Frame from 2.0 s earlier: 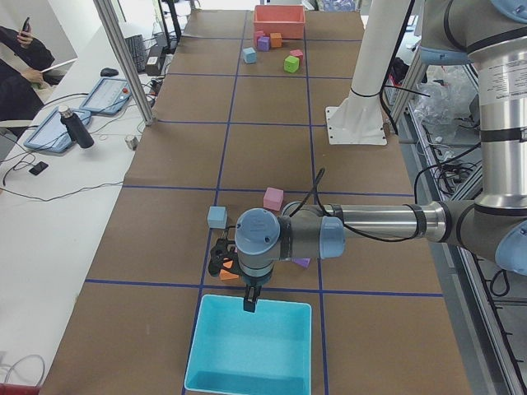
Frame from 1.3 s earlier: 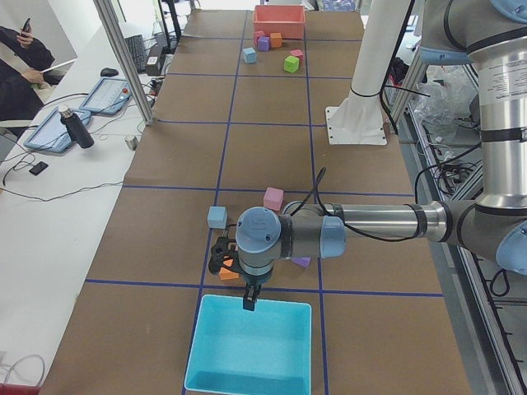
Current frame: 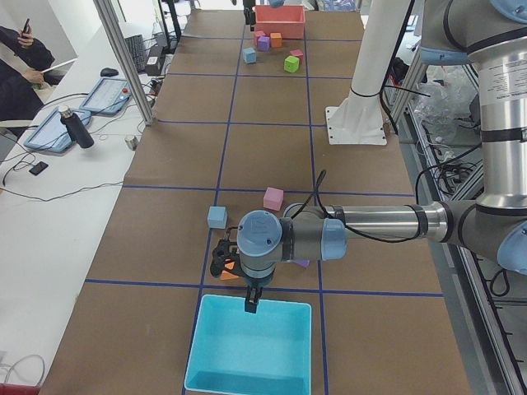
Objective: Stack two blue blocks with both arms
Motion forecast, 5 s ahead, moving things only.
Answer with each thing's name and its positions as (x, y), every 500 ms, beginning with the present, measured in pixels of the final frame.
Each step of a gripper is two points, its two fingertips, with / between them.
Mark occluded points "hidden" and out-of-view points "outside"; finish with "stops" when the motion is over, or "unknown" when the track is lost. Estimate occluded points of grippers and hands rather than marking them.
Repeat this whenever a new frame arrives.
light blue block: (249, 55) (249, 55) (249, 55) (249, 56) (249, 57) (244, 65) (243, 75) (250, 92) (258, 109) (263, 119) (263, 119)
robot's right gripper: (252, 37)/(248, 30) (250, 49)/(246, 42) (252, 55)/(248, 48) (255, 60)/(251, 53) (254, 62)/(251, 57) (246, 67)/(244, 62) (246, 91)/(245, 86) (255, 116)/(257, 109) (264, 126)/(266, 118) stops

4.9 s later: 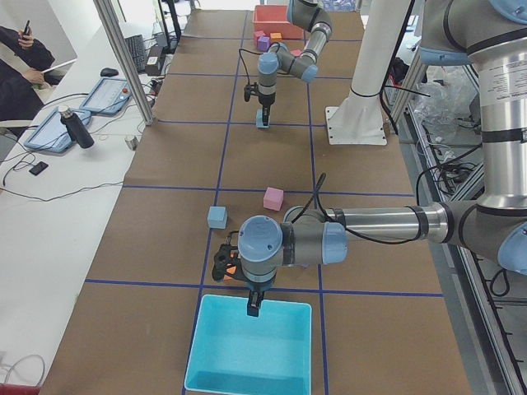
robot's left gripper: (255, 307)/(263, 275) (255, 307)/(262, 275) (245, 291)/(255, 260) (206, 244)/(223, 218) (200, 208)/(213, 185) (207, 194)/(218, 173) (215, 211)/(225, 191) (217, 220)/(223, 200) (215, 221)/(221, 201) (215, 225)/(222, 206) (218, 227)/(223, 210)
robot's right gripper: (265, 126)/(266, 118) (262, 121)/(264, 110) (246, 82)/(249, 73) (235, 44)/(236, 36) (244, 16)/(243, 9) (268, 4)/outside (278, 7)/outside stops

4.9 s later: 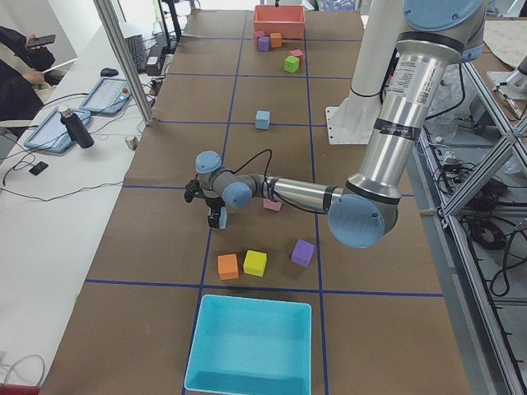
light blue block: (217, 218) (228, 188) (238, 157) (247, 131) (253, 117) (257, 107) (259, 106) (261, 108) stops
robot's left gripper: (217, 227)/(223, 210) (218, 217)/(223, 205) (226, 181)/(229, 170) (253, 134)/(254, 126) (257, 118)/(257, 110) (259, 116)/(259, 108) (260, 115)/(262, 107) (260, 115)/(263, 108) stops

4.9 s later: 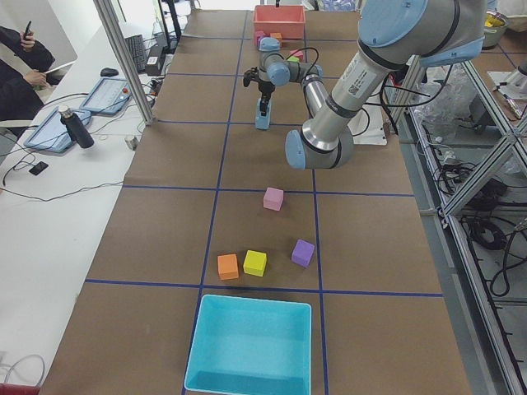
robot's left gripper: (264, 116)/(266, 109) (263, 116)/(268, 106) (259, 107)/(263, 95) (248, 118)/(255, 105) (225, 173)/(236, 156) (224, 243)/(232, 218) (235, 266)/(238, 237) (237, 275)/(240, 245) (247, 285)/(249, 255) (250, 288)/(252, 257) (251, 289)/(252, 258)

